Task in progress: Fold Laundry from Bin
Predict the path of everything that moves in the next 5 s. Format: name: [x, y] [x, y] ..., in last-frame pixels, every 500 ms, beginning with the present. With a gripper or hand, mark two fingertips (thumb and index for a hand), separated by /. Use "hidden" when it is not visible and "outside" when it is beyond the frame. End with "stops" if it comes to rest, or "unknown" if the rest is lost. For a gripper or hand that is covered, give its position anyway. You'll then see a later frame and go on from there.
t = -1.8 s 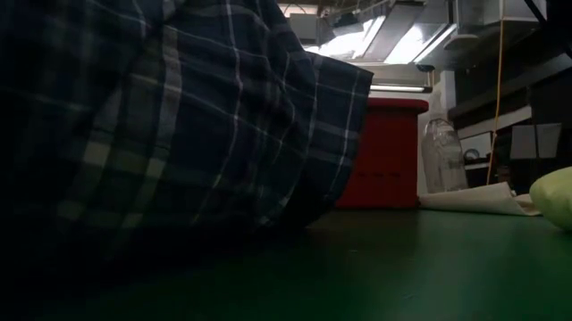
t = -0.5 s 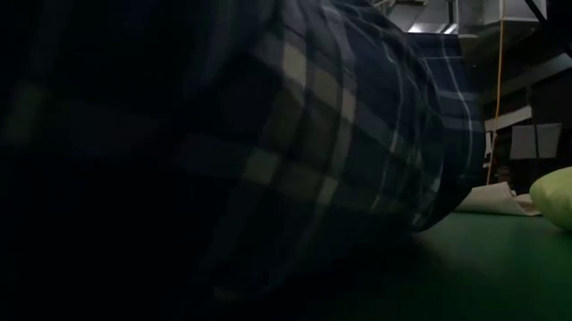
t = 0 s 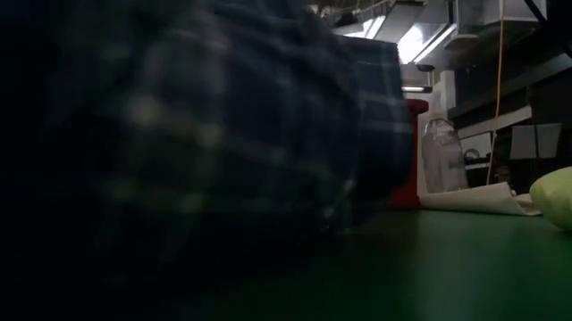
blue plaid shirt: [189, 134] [179, 136] [176, 146] [173, 156] [170, 164] [174, 160] [174, 160] [174, 159] [174, 157] [172, 157] [169, 158]
right gripper: outside outside outside outside [132, 110]/[144, 114] [122, 37]/[143, 50] [170, 91]/[186, 96] [192, 113]/[205, 116] [218, 125]/[228, 127] [230, 124]/[239, 126] [239, 121]/[247, 123]

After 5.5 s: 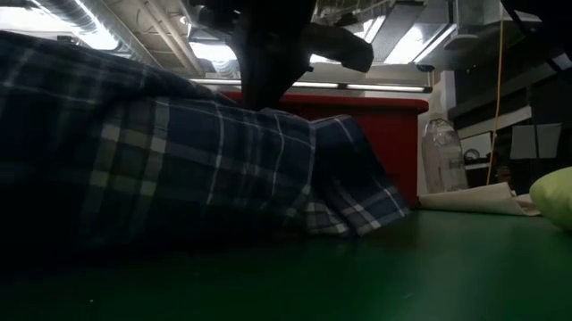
right gripper: [248, 119]/[255, 120] [245, 120]/[254, 122] [256, 95]/[272, 101] [256, 88]/[275, 96] [252, 88]/[273, 96] [248, 136]/[261, 140] [252, 135]/[264, 139] [257, 135]/[267, 137] [265, 136]/[274, 138] [278, 140]/[288, 142] [292, 145]/[301, 146]

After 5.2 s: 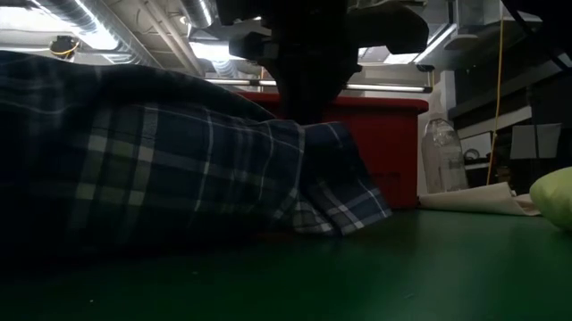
right gripper: [297, 146]/[307, 147] [319, 119]/[348, 124] [281, 89]/[315, 97] [245, 86]/[272, 92] [252, 111]/[273, 114] [256, 130]/[272, 133] [266, 143]/[279, 145] [287, 152]/[298, 154] [313, 153]/[329, 154] [305, 118]/[327, 119] [233, 86]/[246, 88]

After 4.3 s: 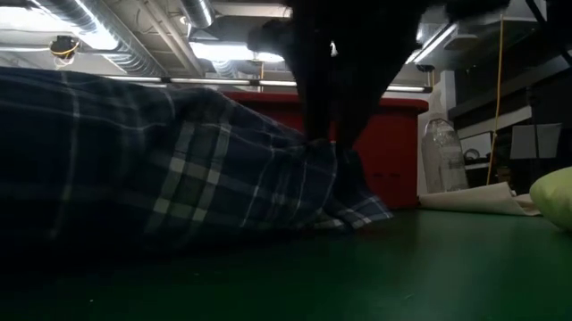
blue plaid shirt: [163, 165] [163, 164] [163, 166] [163, 173] [163, 173] [163, 173] [164, 177] [164, 189] [157, 184] [154, 180] [152, 184]
right gripper: [317, 150]/[342, 151] [288, 70]/[304, 70] [187, 116]/[198, 119] [218, 156]/[231, 158] [212, 113]/[222, 115] [198, 80]/[209, 85] [194, 123]/[211, 131] [237, 172]/[257, 181] [275, 134]/[298, 139] [251, 97]/[273, 103] [241, 149]/[262, 156]

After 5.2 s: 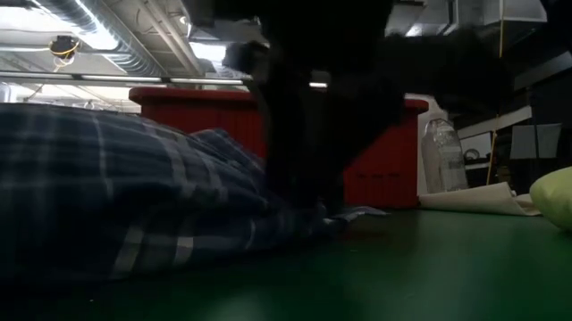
blue plaid shirt: [147, 193] [152, 196] [168, 192] [161, 191] [161, 191] [161, 182] [169, 182] stops
right gripper: [278, 210]/[307, 215] [335, 198]/[372, 201] [272, 84]/[285, 86] [151, 34]/[160, 39] [156, 115]/[167, 118] [179, 157]/[192, 159] [198, 138]/[211, 141] outside outside outside outside
human hand: outside [541, 136]/[536, 140] [497, 140]/[494, 144] outside outside outside outside outside outside outside outside

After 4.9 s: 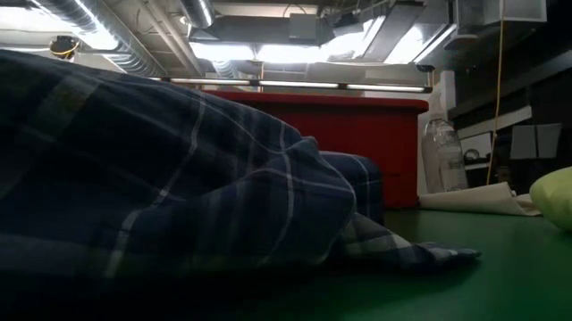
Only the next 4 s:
blue plaid shirt: [172, 182] [172, 182] [165, 187] [159, 192] [201, 179] [276, 153] [350, 126] [422, 122] [491, 133]
light green cloth: [554, 197] [554, 197] [554, 197] [554, 197] [554, 197] [554, 197] [554, 197] [557, 205] [562, 218]
left gripper: outside outside outside outside outside outside [117, 84]/[115, 42] [137, 78]/[139, 30] [170, 67]/[180, 11]
right gripper: outside [123, 70]/[181, 122] [184, 138]/[227, 171] [244, 206]/[273, 219] [320, 197]/[341, 202] [406, 135]/[425, 140] [493, 74]/[508, 78] outside outside

